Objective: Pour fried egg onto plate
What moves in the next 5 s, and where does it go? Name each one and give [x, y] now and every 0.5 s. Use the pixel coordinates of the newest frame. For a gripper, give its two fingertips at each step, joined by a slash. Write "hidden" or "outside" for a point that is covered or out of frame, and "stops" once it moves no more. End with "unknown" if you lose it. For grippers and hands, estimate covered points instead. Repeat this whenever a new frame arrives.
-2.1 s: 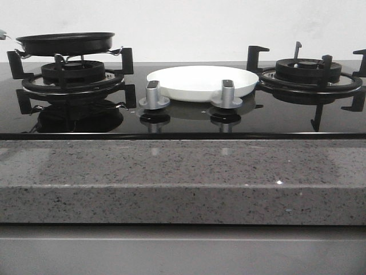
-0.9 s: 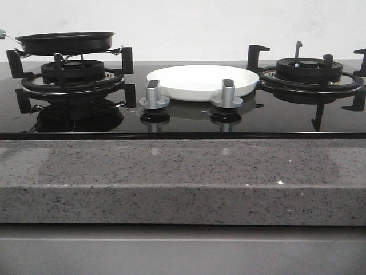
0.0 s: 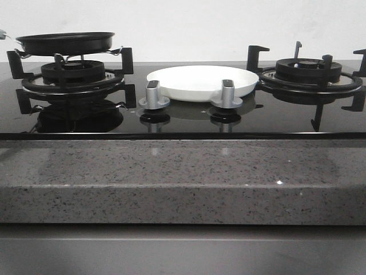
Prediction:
white plate: [202, 82] [202, 82] [202, 82] [202, 82] [202, 82] [202, 82] [202, 82] [202, 82] [197, 57] [190, 22] [184, 64]
robot's right gripper: outside outside outside outside outside [275, 9]/[305, 12] [255, 48]/[273, 49] [249, 77]/[265, 79] [244, 70]/[246, 71] [249, 16]/[251, 16] [252, 46]/[254, 46]

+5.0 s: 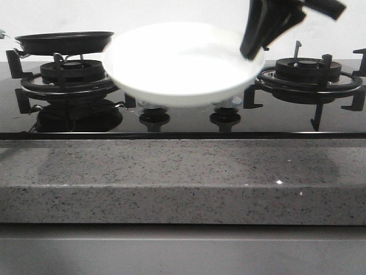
white plate: [184, 64] [182, 82] stops
small black frying pan: [63, 44] [63, 44] [63, 44] [63, 44] [63, 44] [63, 44] [63, 44] [63, 44] [65, 36] [74, 15] [103, 3]
fried egg: hidden hidden hidden hidden hidden hidden hidden hidden [75, 33] hidden [124, 7]
robot's right gripper: [252, 46]/[254, 47] [250, 68]/[252, 68] stops

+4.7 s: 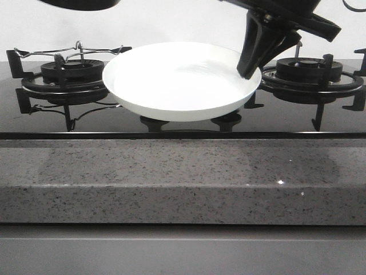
small black frying pan: [79, 2] [120, 5] [139, 12] [144, 10] [120, 6] [78, 9] [66, 27] [71, 41] [70, 43] stops
fried egg: hidden [124, 7] [138, 15] [148, 63] [153, 81] stops

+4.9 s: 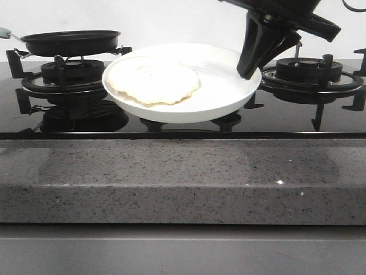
white plate: [182, 83] [179, 74] [177, 65] [180, 63] [190, 72] [192, 78] stops
fried egg: [153, 81] [151, 73] [149, 65] [153, 64] [167, 71] [171, 75] stops
robot's right gripper: [250, 68]/[252, 68] [250, 68]/[252, 68] [249, 67]/[251, 68] [241, 16]/[242, 17] [244, 56]/[245, 57] [241, 61]/[255, 66] outside outside outside outside outside

